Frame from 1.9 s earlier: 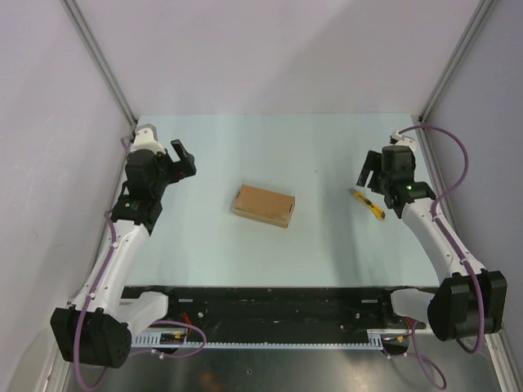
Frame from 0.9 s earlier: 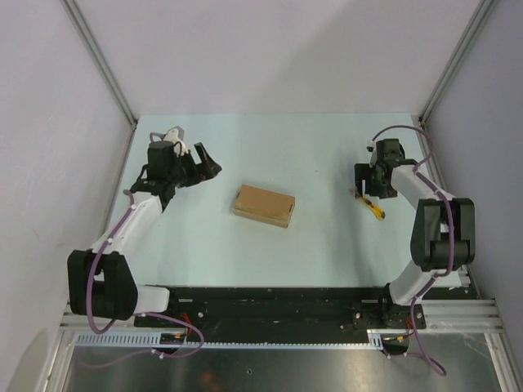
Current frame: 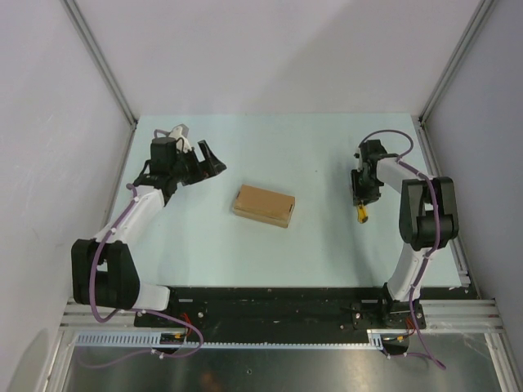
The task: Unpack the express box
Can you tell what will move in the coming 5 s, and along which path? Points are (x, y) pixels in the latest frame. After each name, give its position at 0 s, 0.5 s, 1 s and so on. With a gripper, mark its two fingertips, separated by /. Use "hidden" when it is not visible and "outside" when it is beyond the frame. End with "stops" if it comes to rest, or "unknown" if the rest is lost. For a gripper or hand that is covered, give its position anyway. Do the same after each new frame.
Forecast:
yellow utility knife: (360, 204) (335, 207) (325, 200) (317, 193) (298, 206) (297, 206) (291, 194) (278, 150) (268, 118) (268, 122) (269, 127)
robot's left gripper: (204, 174)/(224, 166) (212, 175)/(230, 168) (232, 176)/(250, 171) (270, 167)/(282, 170) (287, 177)/(296, 178) (294, 190)/(296, 191) (290, 183)/(290, 183) (264, 119)/(264, 119) (251, 103)/(251, 103) (252, 111)/(252, 111) (252, 112)/(252, 112)
robot's right gripper: (355, 204)/(363, 204) (333, 208)/(337, 208) (327, 190)/(332, 189) (315, 195)/(319, 193) (295, 207)/(299, 205) (294, 207)/(299, 204) (286, 207)/(309, 196) (284, 163)/(307, 160) (278, 127)/(292, 128) (280, 119)/(287, 121) (276, 123)/(282, 125)

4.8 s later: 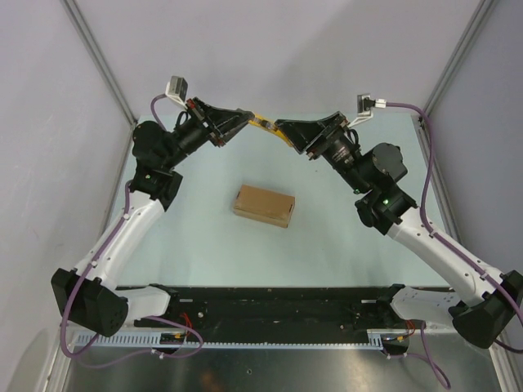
yellow utility knife: (269, 127) (279, 126) (293, 139) (289, 161) (288, 162) (291, 152) (292, 147) (294, 148) (296, 149) (297, 151) (300, 154)
robot's left gripper: (252, 113)/(252, 113) (253, 115)/(252, 110) (245, 137)/(246, 138) (268, 156)/(267, 162) (273, 168)/(273, 168) (274, 156)/(274, 156) (273, 152)/(273, 152) (278, 157)/(278, 157) (279, 159)/(279, 159) (280, 159)/(280, 159) (269, 156)/(269, 159)
robot's right gripper: (277, 120)/(285, 122) (281, 126)/(282, 126) (314, 139)/(315, 139) (301, 159)/(301, 159) (299, 164)/(299, 164) (283, 167)/(291, 165) (284, 152)/(290, 149) (282, 151)/(287, 149) (282, 152)/(286, 151) (282, 152)/(283, 152) (290, 152)/(291, 153)

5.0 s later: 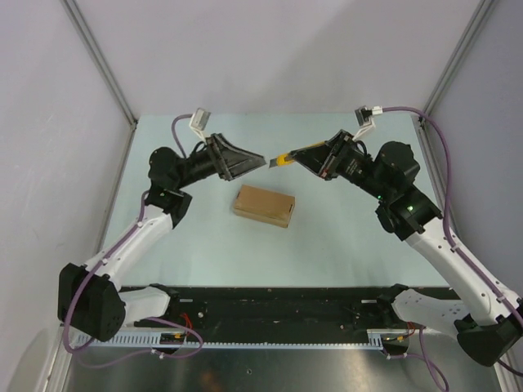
yellow utility knife: (300, 154) (310, 169) (310, 190) (304, 193) (307, 181) (317, 181) (304, 205) (300, 212) (298, 199) (295, 184) (291, 169)
robot's left gripper: (264, 157)/(265, 159) (226, 188)/(238, 180) (226, 188)/(242, 178) (237, 207)/(244, 202) (244, 228)/(251, 224) (231, 185)/(244, 179) (241, 197)/(250, 192) (241, 209)/(247, 206) (239, 219)/(244, 216) (247, 227)/(254, 224) (238, 194)/(253, 190)
robot's right gripper: (292, 152)/(293, 153) (300, 166)/(302, 166) (306, 196)/(308, 196) (299, 196)/(301, 196) (304, 183)/(306, 183) (313, 183)/(315, 183) (297, 212)/(298, 212) (296, 220)/(298, 220) (294, 198)/(295, 198) (292, 189)/(294, 188) (295, 170)/(296, 170)

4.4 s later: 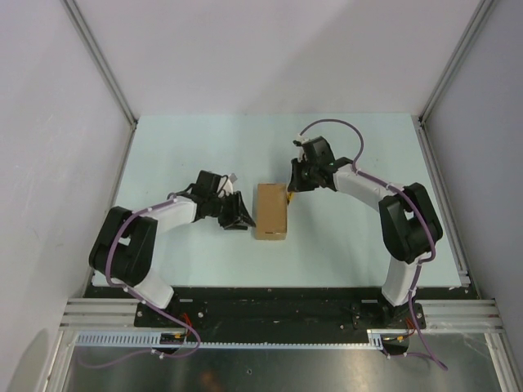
yellow utility knife: (295, 185) (291, 171) (288, 157) (284, 142) (284, 145) (283, 151) (282, 151) (284, 148) (287, 146) hidden hidden
robot's left gripper: (248, 227)/(254, 224) (237, 201)/(251, 197) (255, 160)/(263, 163) (265, 156)/(267, 162) (267, 158)/(267, 158) (265, 163)/(265, 163) (266, 164)/(266, 164) (266, 163)/(266, 165) (266, 170)/(266, 170) (261, 171)/(262, 173) (247, 193)/(259, 187)
robot's right gripper: (291, 189)/(293, 189) (296, 173)/(298, 173) (281, 151)/(282, 151) (275, 145)/(276, 144) (274, 148)/(274, 147) (278, 160)/(280, 155) (275, 160)/(276, 156) (275, 156)/(275, 155) (281, 149)/(282, 148) (288, 145)/(289, 145) (292, 180)/(294, 179)

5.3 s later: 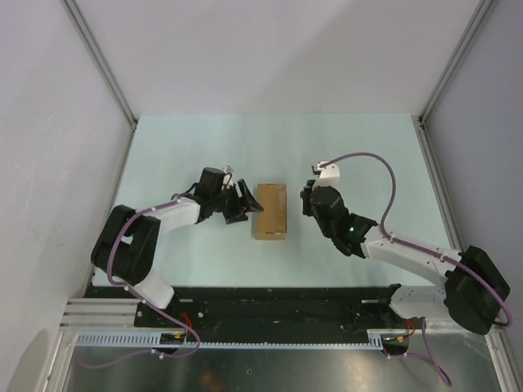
robot's left gripper: (248, 217)/(262, 209) (258, 220)/(265, 214) (260, 220)/(266, 214) (260, 219)/(265, 214) (260, 219)/(265, 214) (261, 219)/(265, 214) (264, 220)/(267, 215) (263, 221)/(269, 213) (255, 183)/(269, 178) (261, 185)/(271, 185) (260, 188)/(268, 189)
robot's right gripper: (306, 192)/(307, 192) (297, 190)/(299, 190) (293, 192)/(295, 192) (292, 193)/(294, 193) (292, 194)/(294, 193) (291, 197)/(293, 197) (294, 201)/(295, 201) (293, 201)/(295, 200) (291, 197)/(293, 196) (287, 197)/(288, 197) (287, 198)/(288, 197)

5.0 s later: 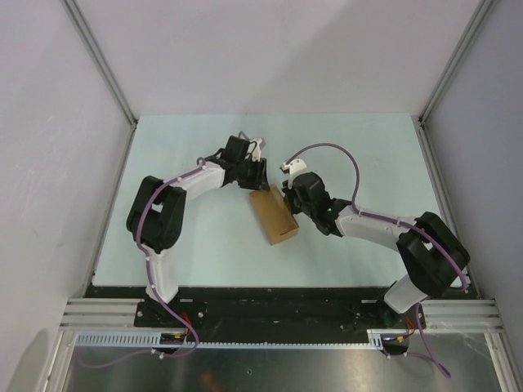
yellow utility knife: (293, 201) (296, 207) (298, 212) hidden hidden hidden hidden (289, 194) hidden hidden (291, 200)
robot's right gripper: (287, 198)/(288, 197) (290, 201)/(291, 201) (294, 211)/(296, 210) (299, 222)/(300, 221) (301, 222)/(302, 221) (298, 202)/(299, 201) (287, 187)/(289, 186) (284, 188)/(285, 187) (284, 188)/(286, 187) (284, 189)/(285, 188) (286, 195)/(288, 194)

